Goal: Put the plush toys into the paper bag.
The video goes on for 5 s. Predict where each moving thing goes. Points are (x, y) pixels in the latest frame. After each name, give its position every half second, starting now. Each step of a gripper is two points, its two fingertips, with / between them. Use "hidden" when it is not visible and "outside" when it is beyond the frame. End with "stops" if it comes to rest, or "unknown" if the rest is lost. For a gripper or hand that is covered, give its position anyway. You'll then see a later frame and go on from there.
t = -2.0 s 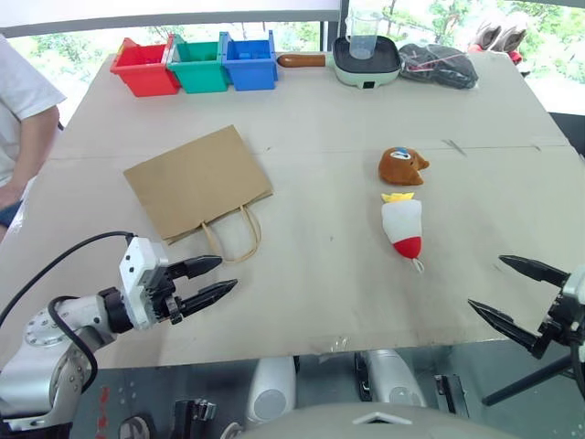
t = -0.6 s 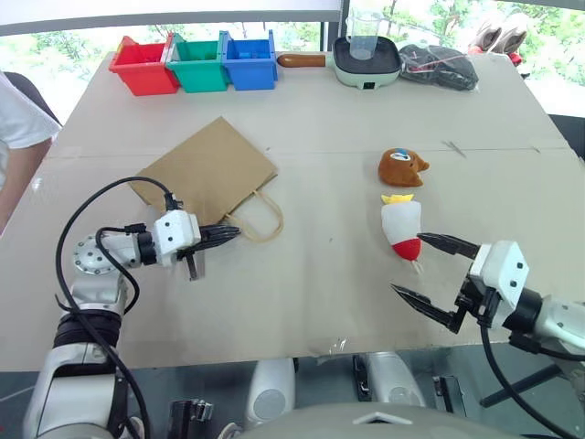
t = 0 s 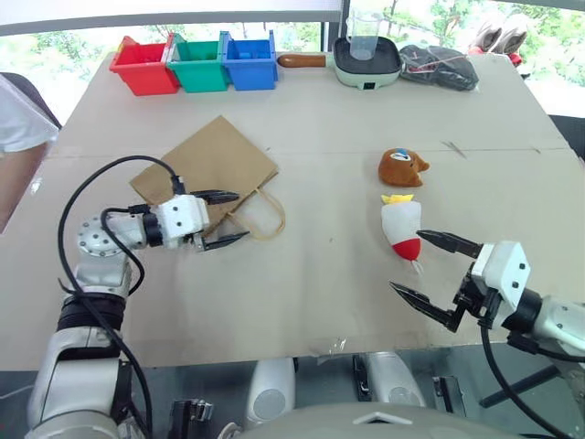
brown paper bag: (205, 174) (207, 172) (207, 172) (232, 186) (263, 203) (275, 207) (271, 195) (264, 192) (256, 191) (262, 192) (268, 195)
white, red and yellow plush toy: (402, 225) (402, 225) (402, 225) (401, 225) (400, 224) (397, 223) (392, 222) (392, 221) (392, 222) (386, 216) (343, 184)
left gripper: (239, 196)/(250, 232) (263, 219)/(265, 222) (248, 203)/(252, 230) (280, 198)/(283, 216) (316, 195)/(318, 201) (328, 173)/(331, 177) (284, 114)/(287, 116) (274, 122)/(277, 124) (278, 136)/(281, 139) (291, 137)/(294, 140) (303, 136)/(305, 138)
right gripper: (416, 232)/(389, 282) (407, 230)/(380, 280) (400, 226)/(372, 275) (380, 221)/(362, 253) (357, 214)/(352, 224) (304, 212)/(301, 216) (270, 200)/(267, 205) (294, 193)/(280, 210) (349, 193)/(324, 219) (399, 207)/(382, 223) (361, 181)/(346, 189)

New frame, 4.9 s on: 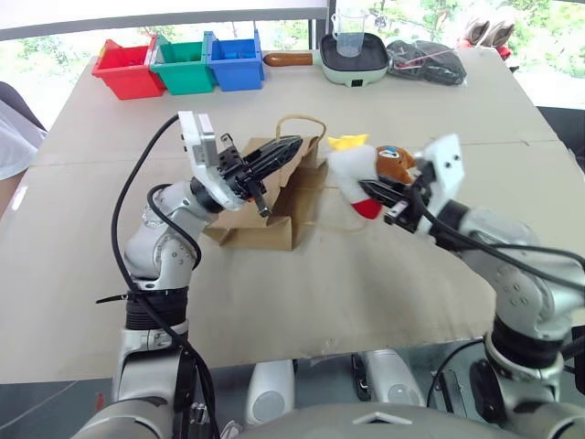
brown paper bag: (266, 194) (272, 199) (268, 202) (264, 203) (265, 199) (268, 195) (267, 192) (261, 187) (263, 186) (308, 181) (311, 187)
white, red and yellow plush toy: (356, 176) (304, 208) (286, 204) (279, 202) (281, 197) hidden (274, 189) (272, 184) (272, 183) (333, 187) (334, 193)
brown bear plush toy: (391, 165) (393, 165) (395, 165) (390, 166) (365, 169) (322, 184) (285, 196) (282, 191) (282, 190) (309, 191) (313, 198)
left gripper: (300, 137)/(303, 140) (308, 133)/(311, 136) (293, 146)/(296, 148) (287, 142)/(290, 144) (293, 134)/(295, 137) (309, 143)/(312, 145) (294, 135)/(296, 137) (271, 110)/(275, 112) (270, 109)/(273, 112) (259, 98)/(262, 101) (265, 128)/(280, 144)
right gripper: (374, 174)/(358, 182) (325, 200)/(312, 211) (341, 192)/(320, 208) (384, 165)/(369, 185) (376, 171)/(368, 182) (323, 188)/(317, 209) (322, 198)/(309, 229) (378, 212)/(355, 222) (348, 187)/(346, 188) (351, 134)/(347, 138) (408, 162)/(386, 181)

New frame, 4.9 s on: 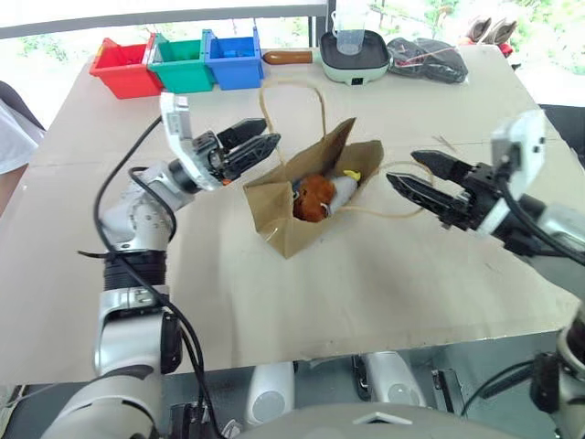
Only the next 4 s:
brown paper bag: (312, 187) (310, 187) (305, 187) (290, 190) (279, 191) (280, 190) (293, 182) (337, 196) (346, 197)
white, red and yellow plush toy: (335, 194) (331, 190) (325, 187) (303, 182) hidden hidden hidden hidden hidden
brown bear plush toy: (314, 198) (310, 194) (306, 191) (291, 192) (279, 193) (275, 192) hidden hidden hidden
left gripper: (266, 122)/(281, 136) (262, 153)/(277, 176) (263, 177)/(279, 210) (258, 187)/(276, 221) (245, 198)/(266, 231) (244, 205)/(270, 226) (262, 197)/(275, 201) (297, 194)/(301, 197) (272, 192)/(280, 213)
right gripper: (411, 154)/(387, 175) (395, 193)/(382, 206) (347, 198)/(345, 204) (316, 206)/(313, 211) (298, 210)/(295, 216) (289, 209)/(286, 215) (328, 186)/(322, 197) (431, 203)/(407, 243) (471, 218)/(438, 263)

